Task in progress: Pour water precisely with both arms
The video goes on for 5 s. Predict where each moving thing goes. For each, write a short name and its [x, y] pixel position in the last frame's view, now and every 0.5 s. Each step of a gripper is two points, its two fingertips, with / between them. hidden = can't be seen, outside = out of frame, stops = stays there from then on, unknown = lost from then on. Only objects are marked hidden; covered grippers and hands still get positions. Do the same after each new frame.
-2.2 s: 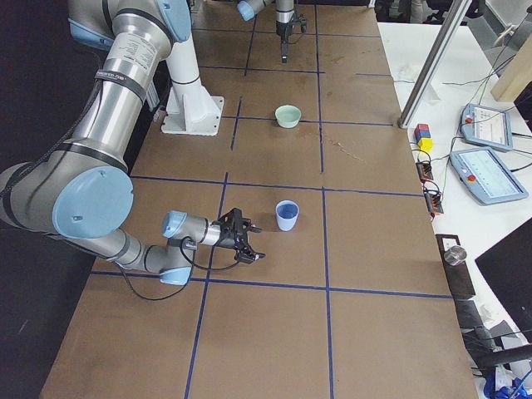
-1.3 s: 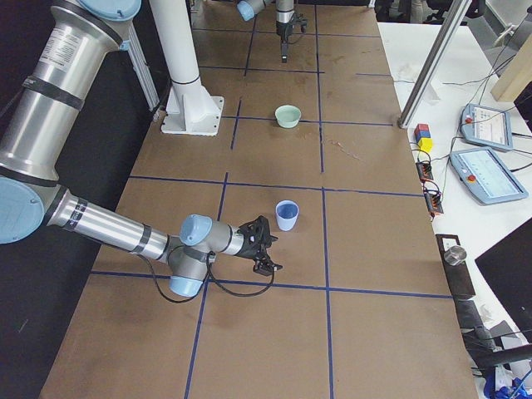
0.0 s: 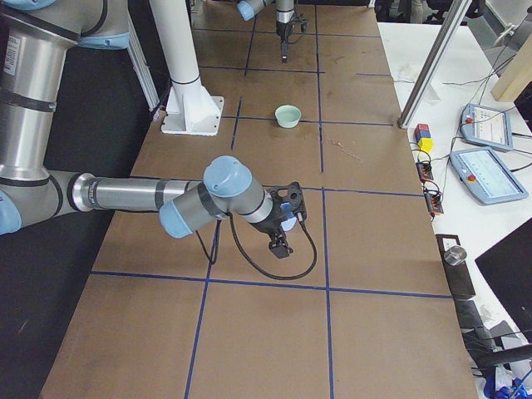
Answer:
light green bowl: [288, 116] [288, 116] [288, 116] [288, 116] [288, 116] [287, 116] [287, 116] [289, 111] [295, 96] [297, 78] [298, 59]
robot's left gripper: [286, 55]/[285, 65] [286, 56]/[285, 65] [287, 61]/[287, 70] [287, 79]/[289, 89] [286, 97]/[290, 106] [283, 104]/[287, 113] [284, 110]/[285, 111] [285, 109]/[285, 109] [293, 93]/[293, 94] [299, 72]/[299, 72] [302, 53]/[302, 53]
robot's right gripper: [286, 223]/[290, 253] [284, 243]/[289, 272] [286, 257]/[291, 287] stops

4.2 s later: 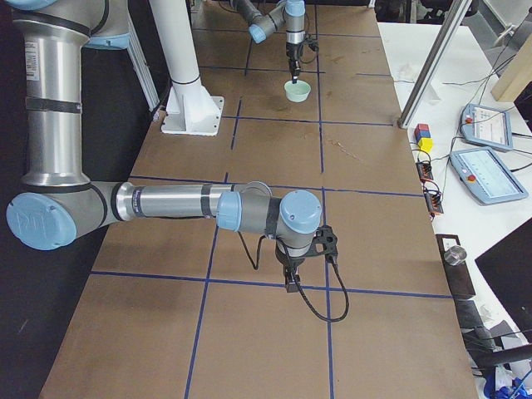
light green bowl: [297, 91] [298, 72] [299, 53] [299, 40] [297, 41] [296, 41] [294, 43] [292, 48] stops
robot's left gripper: [295, 85]/[295, 85] [301, 65]/[301, 66] [302, 47]/[302, 47] [300, 32]/[300, 32] [297, 31]/[297, 31] [298, 34]/[298, 34] [295, 40]/[295, 40] [294, 43]/[294, 44] [296, 42]/[296, 45] [301, 33]/[300, 38] [306, 20]/[304, 26]

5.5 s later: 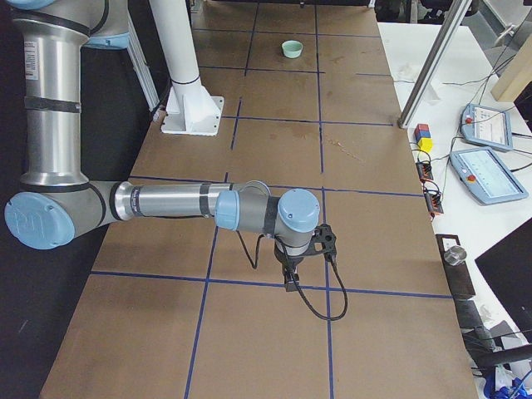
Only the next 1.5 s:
robot's left gripper: [307, 2]/[304, 10] outside stops

